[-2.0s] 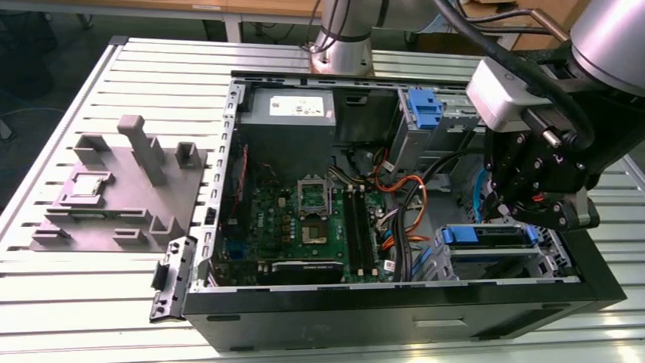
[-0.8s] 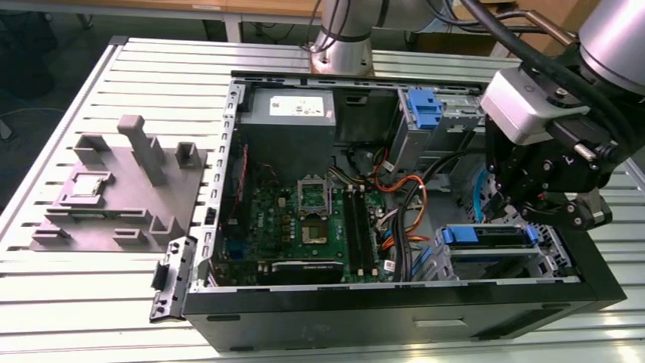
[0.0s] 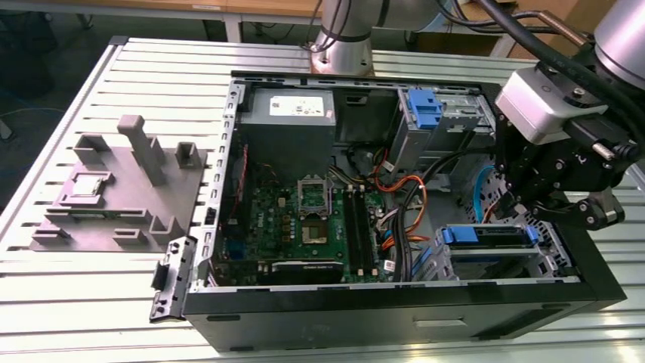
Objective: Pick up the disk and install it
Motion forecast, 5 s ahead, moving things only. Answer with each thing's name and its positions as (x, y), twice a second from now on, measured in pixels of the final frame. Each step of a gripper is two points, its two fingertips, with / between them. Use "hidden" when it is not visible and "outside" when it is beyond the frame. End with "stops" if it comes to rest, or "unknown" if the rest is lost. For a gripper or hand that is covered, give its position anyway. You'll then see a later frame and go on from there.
gripper: (503, 212)/(503, 212) (505, 212)/(505, 212) (505, 212)/(505, 212) (505, 212)/(505, 212) (504, 212)/(504, 212) (504, 212)/(504, 212) (506, 212)/(506, 212) (513, 211)/(513, 211) stops

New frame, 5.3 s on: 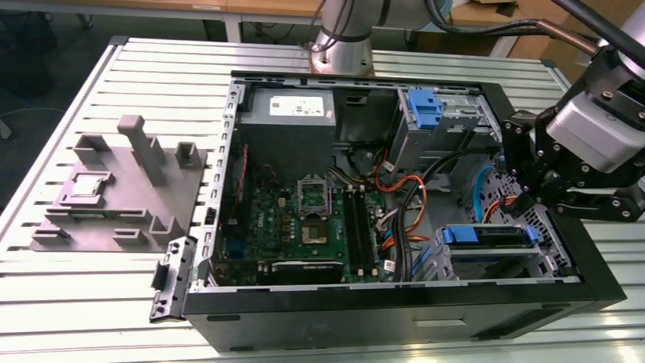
gripper: (517, 210)/(517, 211) (516, 211)/(516, 211) (520, 210)/(520, 210) (524, 206)/(524, 206) (526, 203)/(526, 203) (526, 202)/(526, 202) (526, 201)/(526, 202) (526, 202)/(526, 202) (533, 204)/(533, 204) stops

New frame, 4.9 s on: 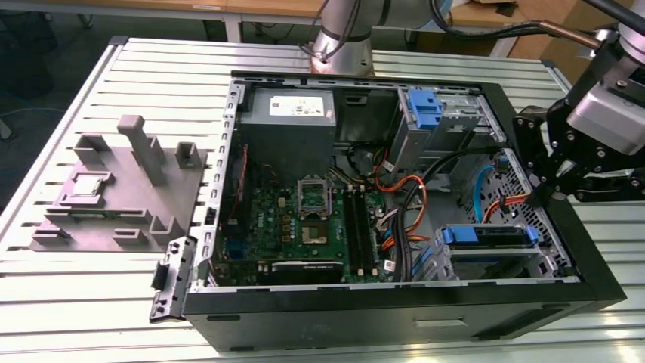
gripper: (535, 203)/(535, 203) (536, 199)/(537, 199) (536, 197)/(537, 197) (536, 197)/(537, 197) (537, 197)/(537, 197) (540, 197)/(540, 198) (543, 197)/(543, 197) stops

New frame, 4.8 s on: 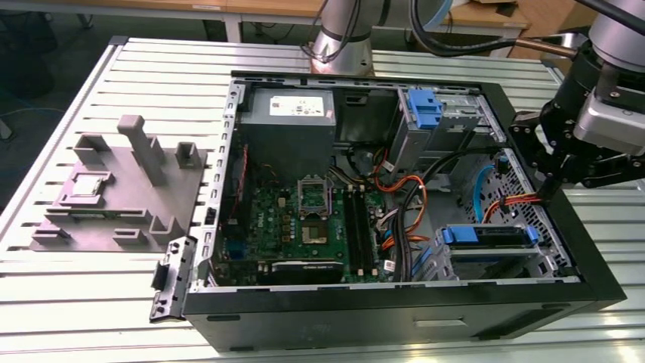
gripper: (545, 194)/(545, 194) (548, 195)/(548, 195) (550, 195)/(550, 195) (549, 195)/(550, 196) (546, 194)/(554, 197) (539, 191)/(560, 198) (539, 192)/(560, 198) (539, 193)/(559, 198) (540, 194)/(560, 199) (547, 195)/(553, 197) (547, 195)/(554, 196)

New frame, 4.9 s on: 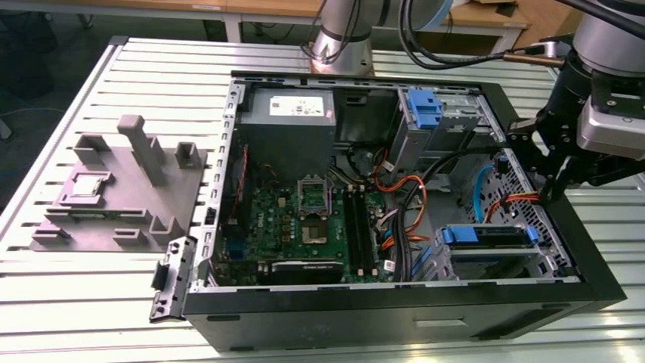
power cable with black connector: (517, 199) (514, 198) (511, 198) (509, 198) (508, 199) (508, 200) (507, 201) (506, 203) stops
gripper: (547, 195)/(554, 196) (543, 195)/(550, 196) (541, 195)/(548, 197) (540, 197)/(547, 200) (534, 198)/(541, 200) (534, 200)/(541, 203) (534, 203)/(540, 206) (533, 205)/(539, 208) (532, 208)/(538, 211) (530, 210)/(536, 213) (529, 211)/(534, 215)

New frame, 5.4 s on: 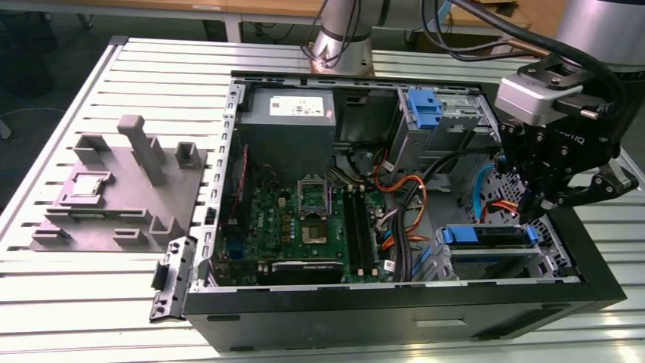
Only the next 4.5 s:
gripper: (529, 212)/(534, 216) (528, 212)/(534, 216) (528, 212)/(534, 216) (528, 212)/(534, 216) (527, 213)/(532, 217) (525, 214)/(530, 219) (523, 216)/(527, 220) (519, 216)/(523, 220) stops

